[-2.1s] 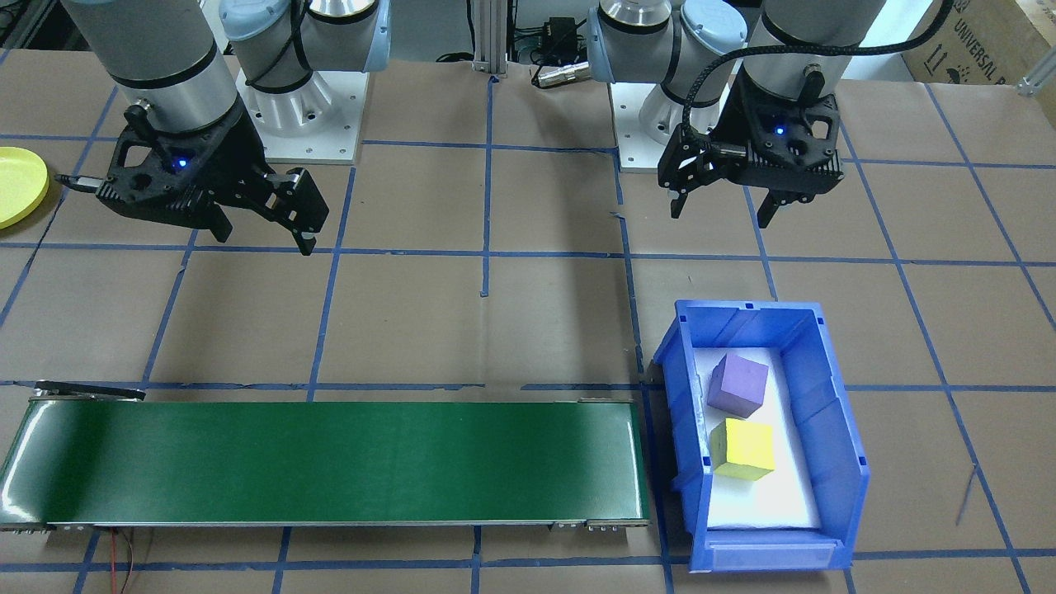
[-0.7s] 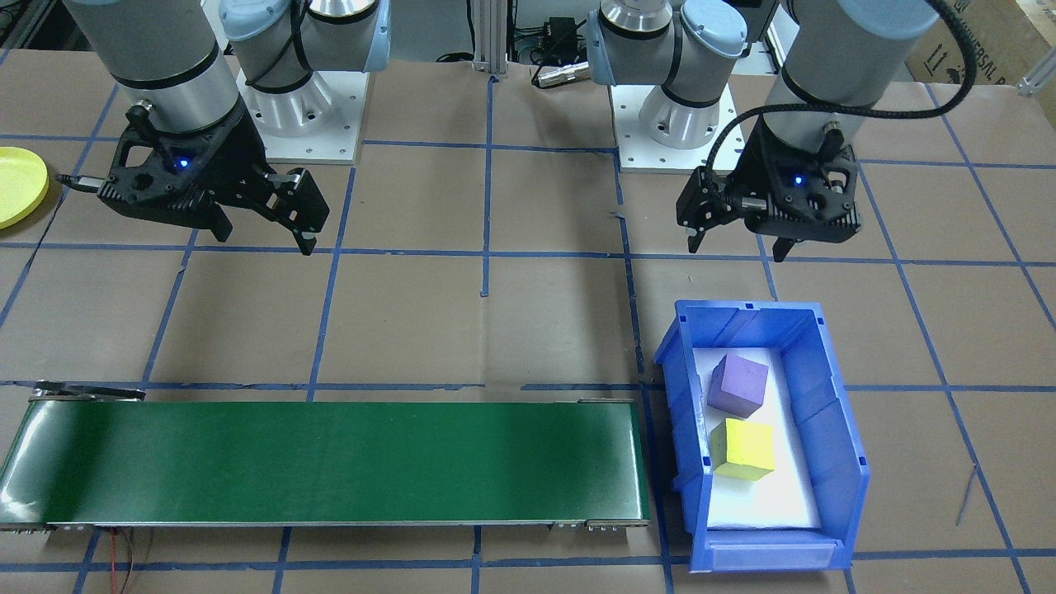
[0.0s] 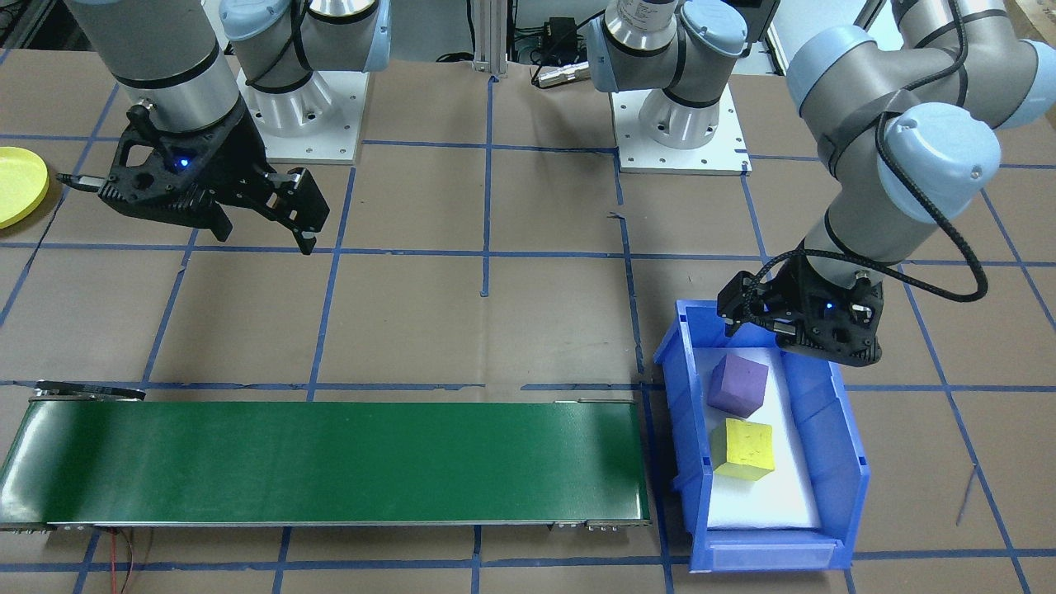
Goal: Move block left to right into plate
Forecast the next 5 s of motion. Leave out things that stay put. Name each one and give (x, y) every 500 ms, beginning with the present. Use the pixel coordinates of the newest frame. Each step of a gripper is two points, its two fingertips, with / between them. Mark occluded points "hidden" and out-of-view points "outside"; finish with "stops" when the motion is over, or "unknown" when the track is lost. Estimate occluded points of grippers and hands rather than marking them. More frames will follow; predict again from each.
purple block: (738, 384) (738, 384) (738, 384) (738, 384) (745, 385) (762, 386) (745, 392) (687, 404) (635, 420) (607, 445) (580, 462)
robot's left gripper: (804, 345)/(732, 330) (787, 358)/(720, 338) (788, 370)/(723, 348) (779, 380)/(718, 359) (756, 387)/(734, 379) (768, 393)/(749, 386) (799, 349)/(774, 344) (746, 359)/(720, 354) (642, 411)/(619, 408) (646, 431)/(573, 426) (651, 428)/(577, 425)

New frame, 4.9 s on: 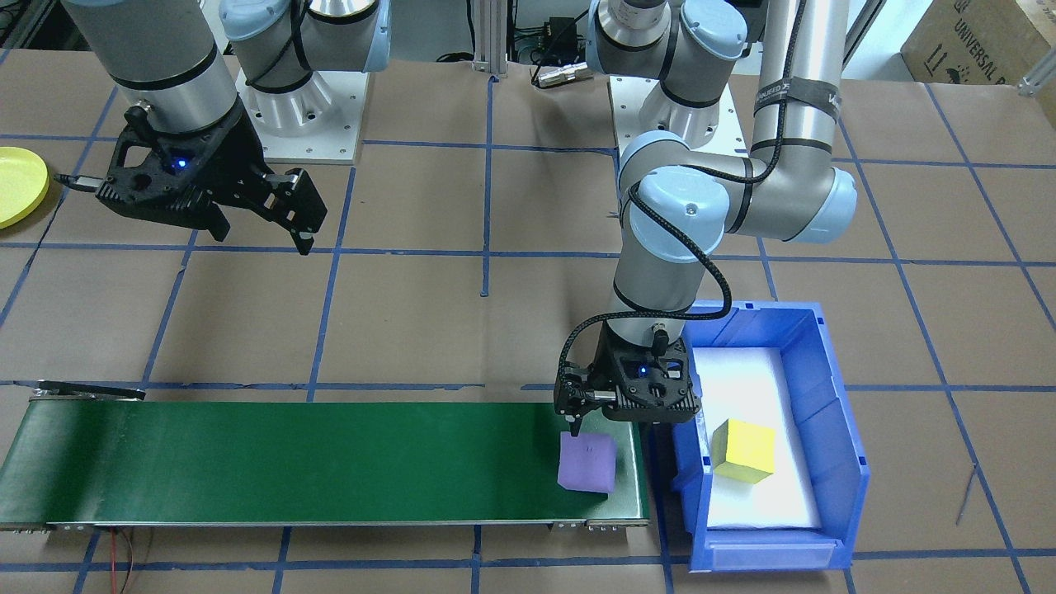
purple block: (587, 462) (561, 462) (534, 462) (507, 462) (481, 462) (454, 462) (430, 462) (407, 462) (383, 462) (351, 462) (325, 462)
robot's left gripper: (645, 431)/(573, 430) (700, 397)/(619, 391) (802, 389)/(721, 379) (808, 419)/(734, 397) (791, 435)/(725, 407) (794, 444)/(730, 412) (787, 447)/(726, 414) (771, 446)/(734, 425) (770, 444)/(744, 430) (785, 432)/(757, 417) (802, 412)/(730, 376)
robot's right gripper: (306, 248)/(228, 236) (304, 249)/(226, 236) (302, 250)/(224, 237) (298, 252)/(221, 237) (289, 249)/(213, 232) (274, 264)/(201, 244) (239, 358)/(171, 341) (160, 424)/(96, 415) (120, 452)/(67, 449) (128, 453)/(89, 457) (128, 450)/(90, 457)

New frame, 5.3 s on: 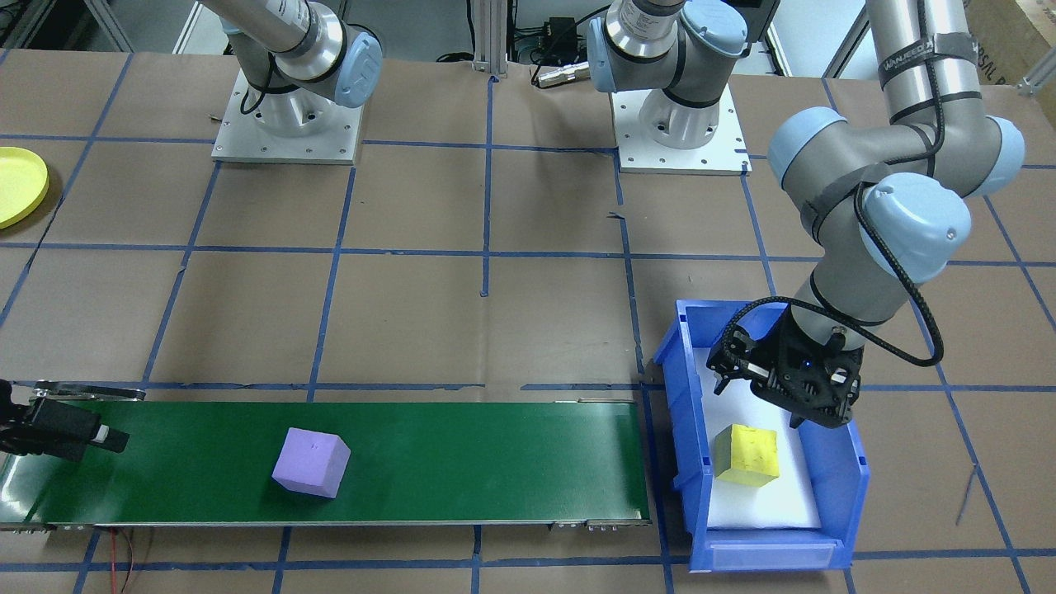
purple block: (310, 462) (288, 462) (262, 462) (237, 462) (210, 462) (183, 464) (158, 464) (144, 464) (106, 444) (60, 418) hidden
yellow block: (746, 455) (746, 455) (746, 455) (746, 455) (746, 455) (746, 455) (767, 452) (701, 413) (630, 414) (561, 426) (537, 430)
robot's left gripper: (792, 421)/(722, 390) (789, 438)/(721, 410) (791, 446)/(724, 419) (795, 448)/(730, 423) (781, 447)/(727, 428) (761, 447)/(738, 439) (778, 442)/(753, 434) (739, 398)/(709, 387) (628, 388)/(590, 372) (614, 407)/(547, 378) (633, 409)/(564, 383)
robot's right gripper: (129, 447)/(89, 455) (127, 447)/(90, 453) (144, 439)/(107, 447) (152, 439)/(117, 446) (174, 437)/(138, 441) (179, 448)/(140, 450) (179, 463)/(139, 464) (178, 472)/(141, 472) (169, 459)/(146, 457) (105, 432)/(73, 427) outside

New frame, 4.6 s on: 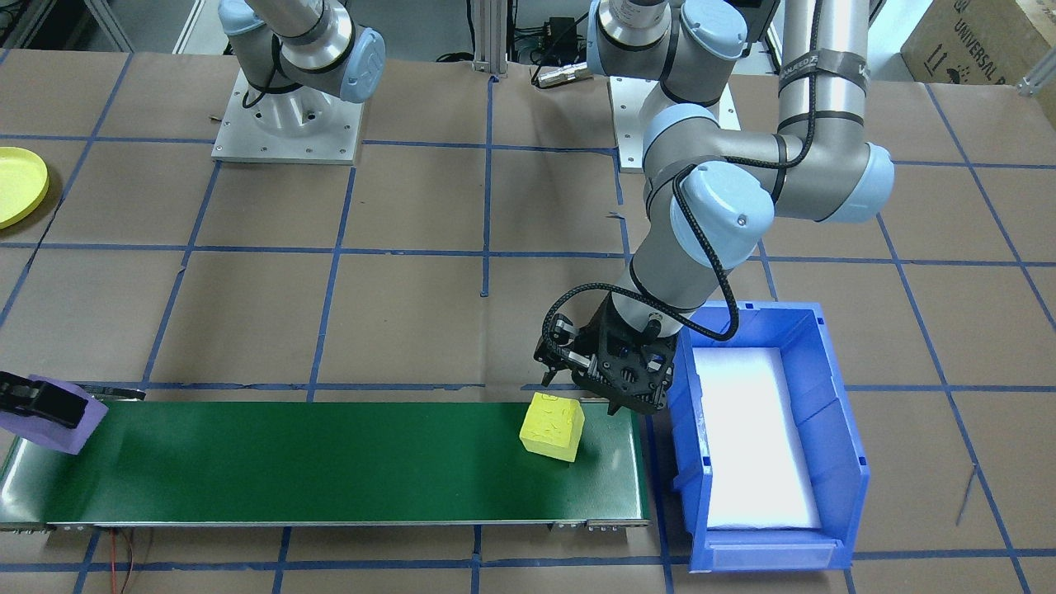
yellow block: (551, 427) (535, 430) (509, 431) (488, 431) (463, 431) (435, 431) (408, 432) (382, 432) (355, 432) (334, 432) (315, 432)
robot's left gripper: (613, 408)/(546, 380) (642, 406)/(571, 381) (736, 296)/(659, 280) (771, 189)/(695, 177) stops
robot's right gripper: (92, 426)/(60, 421) outside outside outside outside outside outside (4, 366)/outside (112, 436)/(56, 437) (147, 437)/(92, 440) (158, 430)/(105, 432)

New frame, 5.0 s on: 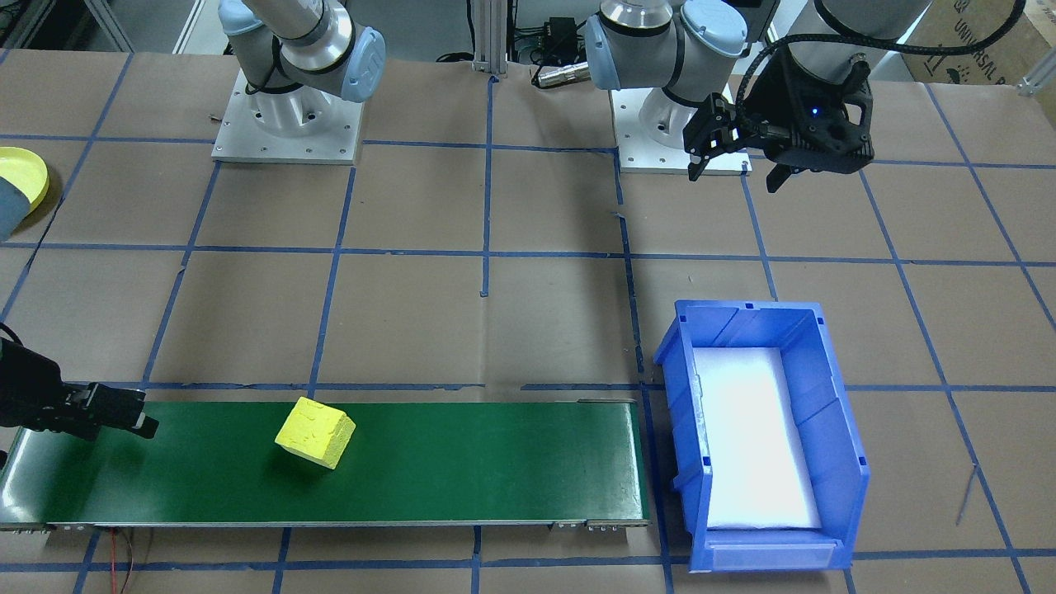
yellow block: (315, 432) (284, 432) (252, 432) (224, 432) (199, 432) (175, 432) (149, 432) (123, 432) (109, 428) (99, 424) hidden
robot's left gripper: (770, 188)/(696, 177) (770, 191)/(696, 181) (769, 191)/(696, 181) (768, 191)/(695, 181) (768, 192)/(694, 182) (767, 192)/(694, 182) (767, 192)/(694, 182) (767, 192)/(694, 182) (767, 192)/(694, 182) (762, 191)/(688, 181) (740, 191)/(665, 184)
robot's right gripper: (158, 430)/(105, 432) (156, 429)/(103, 429) (154, 426)/(102, 422) (154, 425)/(103, 421) (155, 424)/(103, 421) (154, 425)/(103, 421) (155, 426)/(104, 422) (153, 439)/(103, 433) (149, 445)/(114, 440) (130, 419)/(102, 415) (37, 350)/(2, 346)

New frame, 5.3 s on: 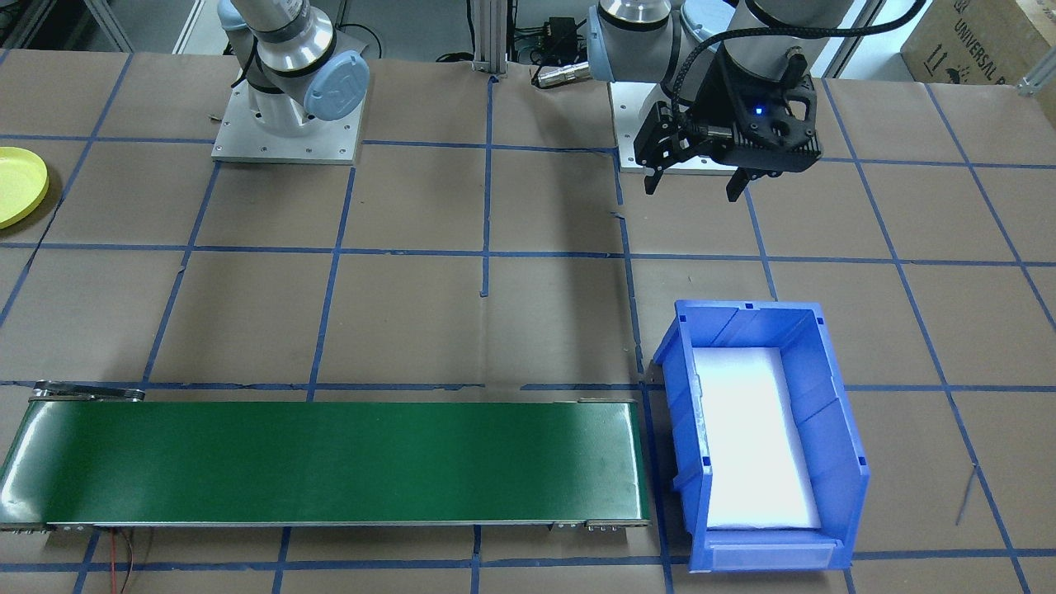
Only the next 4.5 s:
robot's left gripper: (729, 195)/(653, 189) (745, 204)/(665, 200) (760, 202)/(678, 202) (766, 202)/(685, 202) (772, 202)/(691, 204) (769, 203)/(688, 203) stops
robot's right gripper: outside outside outside outside outside outside outside (20, 110)/outside (189, 96)/(105, 89) (287, 113)/(201, 108)

